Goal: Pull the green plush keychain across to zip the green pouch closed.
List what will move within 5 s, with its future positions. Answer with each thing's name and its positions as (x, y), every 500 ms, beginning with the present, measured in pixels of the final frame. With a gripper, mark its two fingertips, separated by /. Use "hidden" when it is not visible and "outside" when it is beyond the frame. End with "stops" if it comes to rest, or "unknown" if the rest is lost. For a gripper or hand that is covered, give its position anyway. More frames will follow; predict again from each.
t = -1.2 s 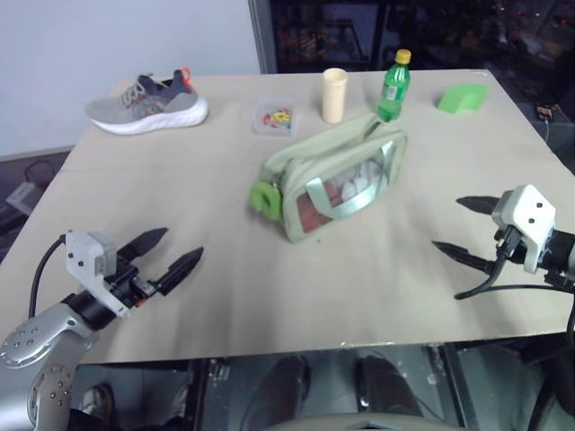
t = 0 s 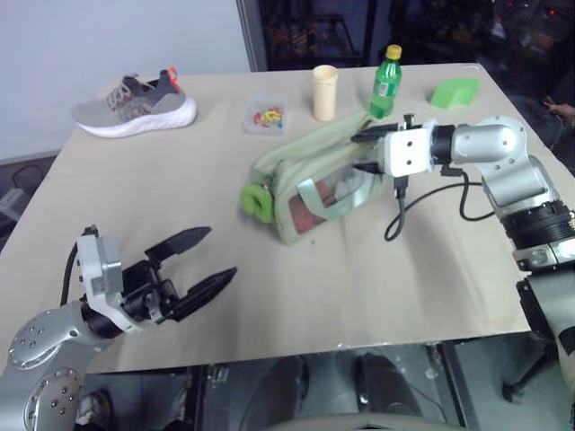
green pouch: (321, 178) (324, 168) (338, 171) (343, 174) (344, 175) (342, 175) (342, 175) (341, 174) (332, 171) (329, 172) (326, 173)
green plush keychain: (257, 202) (257, 177) (264, 154) (273, 149) (279, 147) (275, 147) (273, 146) (272, 136) (282, 95) (294, 114) (307, 133)
left gripper: (212, 228)/(237, 268) (205, 221)/(234, 256) (195, 184)/(227, 196) (238, 167)/(254, 172) (270, 163)/(275, 167) (269, 164)/(274, 172) (269, 159)/(275, 169) (269, 146)/(274, 152) (270, 96)/(272, 104) (262, 125)/(272, 137) (254, 154)/(272, 170)
right gripper: (350, 138)/(352, 166) (358, 135)/(358, 142) (358, 151)/(357, 157) (357, 162)/(356, 168) (357, 167)/(355, 173) (354, 168)/(352, 175) (352, 168)/(351, 175) (350, 168)/(349, 175) (344, 165)/(343, 171) (340, 167)/(339, 174) (335, 169)/(335, 176)

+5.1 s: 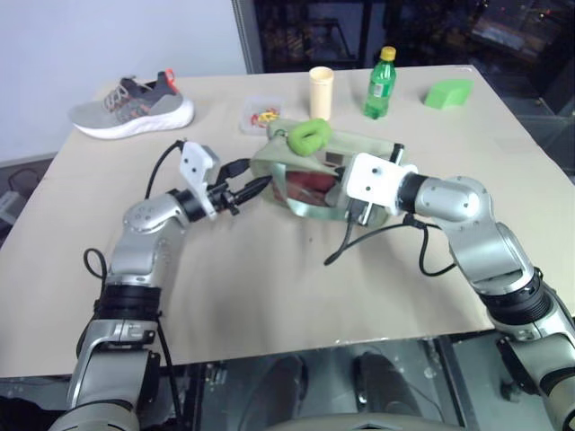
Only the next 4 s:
green pouch: (325, 173) (324, 172) (325, 172) (326, 173) (318, 162) (307, 153) (310, 165) (309, 167) (315, 164)
green plush keychain: (309, 136) (307, 132) (305, 130) (307, 122) (339, 94) (398, 101) (400, 169) (394, 184) (386, 186)
left gripper: (252, 160)/(272, 177) (260, 161)/(270, 170) (265, 164)/(268, 167) (265, 164)/(268, 167) (257, 165)/(261, 168) (246, 166)/(249, 168) (248, 170)/(252, 172) (237, 176)/(248, 181) (213, 193)/(240, 205)
right gripper: (334, 170)/(334, 177) (325, 134)/(319, 160) (309, 114)/(300, 144) (300, 119)/(296, 131) (334, 97)/(332, 104) (392, 102)/(390, 108) (397, 166)/(394, 170) (397, 182)/(388, 190) (406, 198)/(386, 227)

